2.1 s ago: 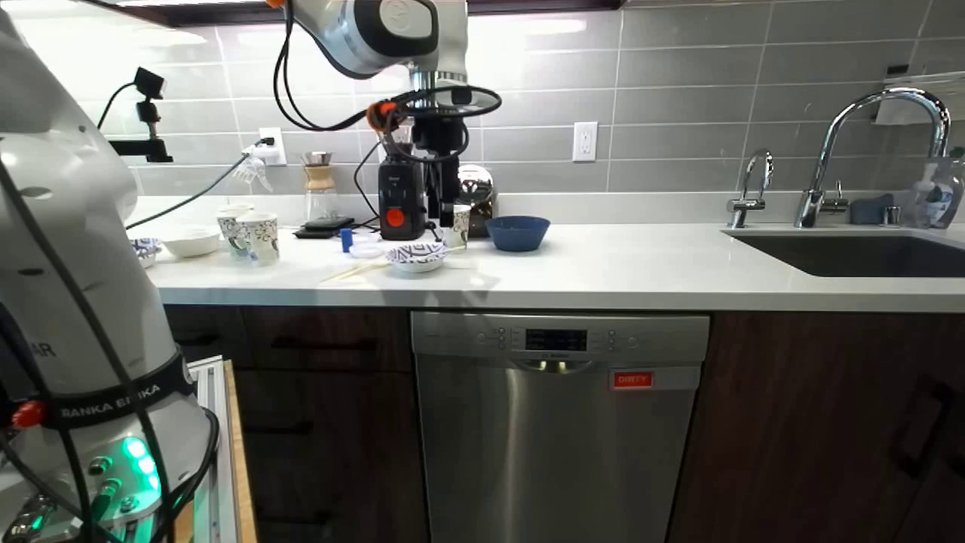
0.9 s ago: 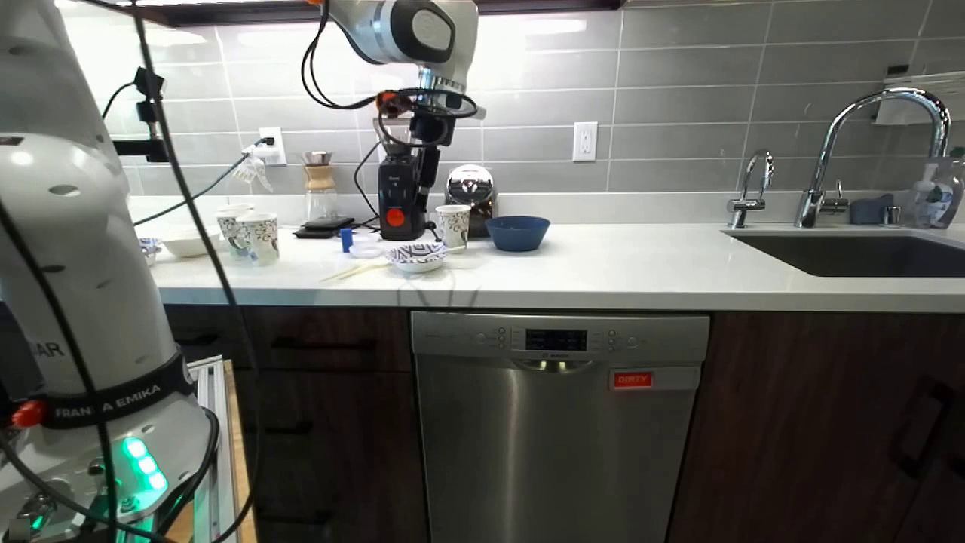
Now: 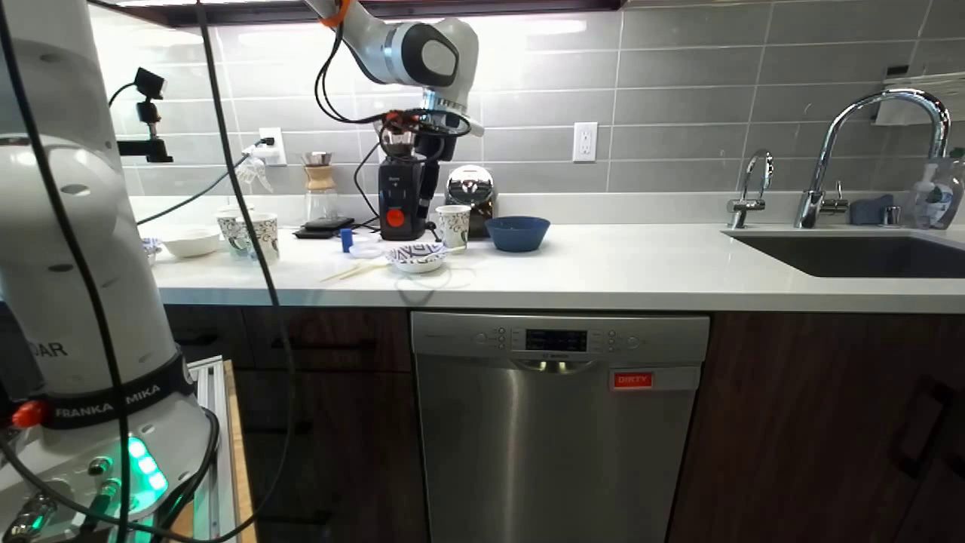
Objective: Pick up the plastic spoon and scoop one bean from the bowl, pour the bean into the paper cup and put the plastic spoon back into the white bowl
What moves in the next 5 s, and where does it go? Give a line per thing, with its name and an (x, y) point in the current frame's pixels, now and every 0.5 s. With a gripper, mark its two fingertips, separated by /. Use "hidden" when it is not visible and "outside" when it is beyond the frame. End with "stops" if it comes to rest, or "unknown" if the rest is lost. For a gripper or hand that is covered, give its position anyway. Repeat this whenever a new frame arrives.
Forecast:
gripper: (422, 218)/(423, 212) (422, 238)/(424, 229) (428, 251)/(430, 241) (433, 258)/(434, 253) (435, 260)/(436, 252) (434, 258)/(434, 256) (428, 240)/(429, 239) (429, 237)/(430, 236) (433, 237)/(435, 237) stops

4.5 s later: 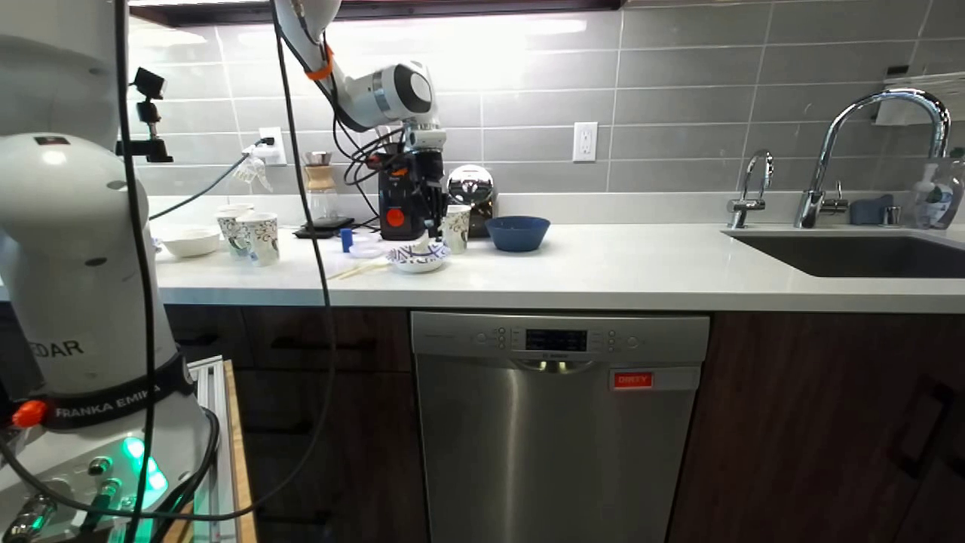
white plastic spoon: (428, 241) (428, 241) (429, 241) (436, 241) (442, 240) (447, 239) (452, 239) (457, 238) (459, 238) (455, 237) (449, 239)
white patterned bowl: (416, 256) (416, 256) (416, 256) (417, 256) (420, 258) (425, 257) (430, 256) stops
gripper: (436, 236)/(439, 236) (434, 236)/(438, 236) (434, 240)/(438, 240) (440, 242)/(445, 242) (445, 243)/(450, 242) (448, 240)/(452, 240) (452, 239)/(456, 238) (459, 241)/(463, 240) (462, 241)/(465, 239) (457, 240)/(459, 239) (452, 243)/(455, 241)

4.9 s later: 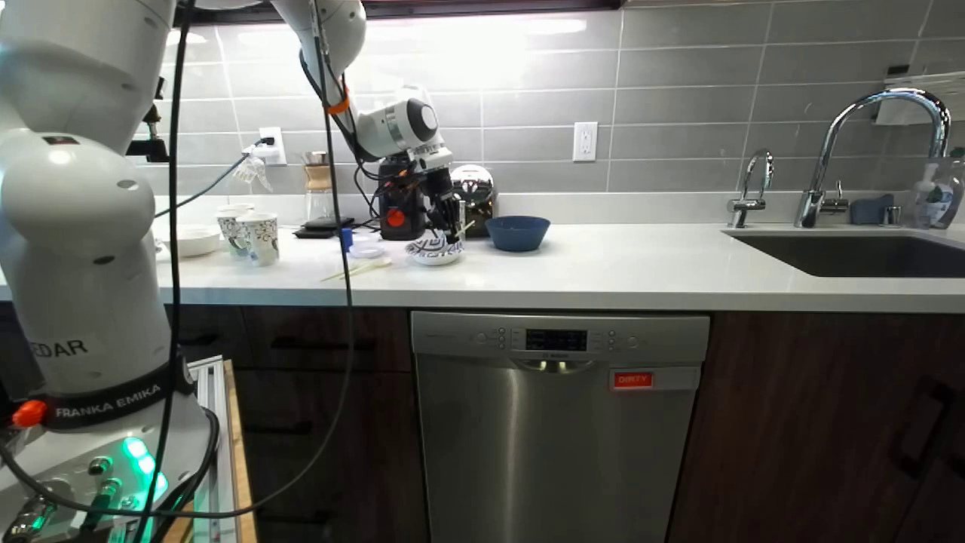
white plastic spoon: (451, 238) (444, 241) (436, 244) (428, 246) (419, 248) (412, 248) (406, 247) (412, 222) (436, 200) (448, 192) (455, 188)
white patterned bowl: (433, 250) (429, 252) (425, 253) (420, 253) (412, 253) (407, 253) stops
gripper: (454, 242)/(456, 241) (447, 243)/(448, 241) (440, 246)/(441, 245) (430, 249)/(432, 247) (420, 250)/(421, 248) (412, 253)/(414, 251) (404, 251)/(406, 250) (412, 231)/(415, 229) (437, 202)/(440, 201) (453, 189)/(457, 188) (458, 190)/(461, 189)

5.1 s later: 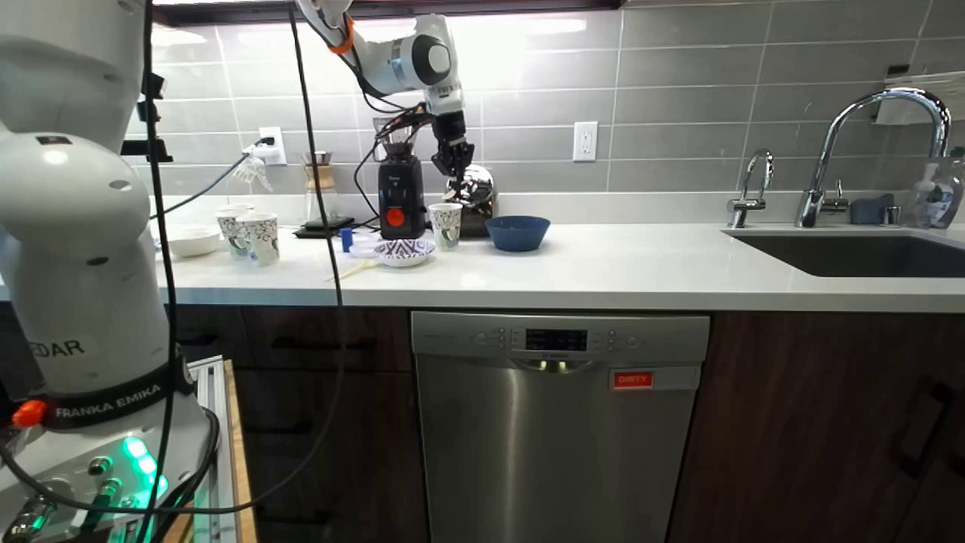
white plastic spoon: (457, 187) (458, 184) (457, 182) (452, 180) (443, 178) (425, 186) (415, 220) (410, 244) stops
gripper: (460, 190)/(463, 188) (465, 187)/(467, 186) (462, 180)/(463, 179) (458, 172)/(460, 171) (447, 174)/(449, 174) (427, 188)/(429, 187) (418, 225)/(420, 223) (410, 246)/(413, 245) (412, 237)/(420, 231) (402, 206)/(404, 195) (387, 193)/(375, 185)

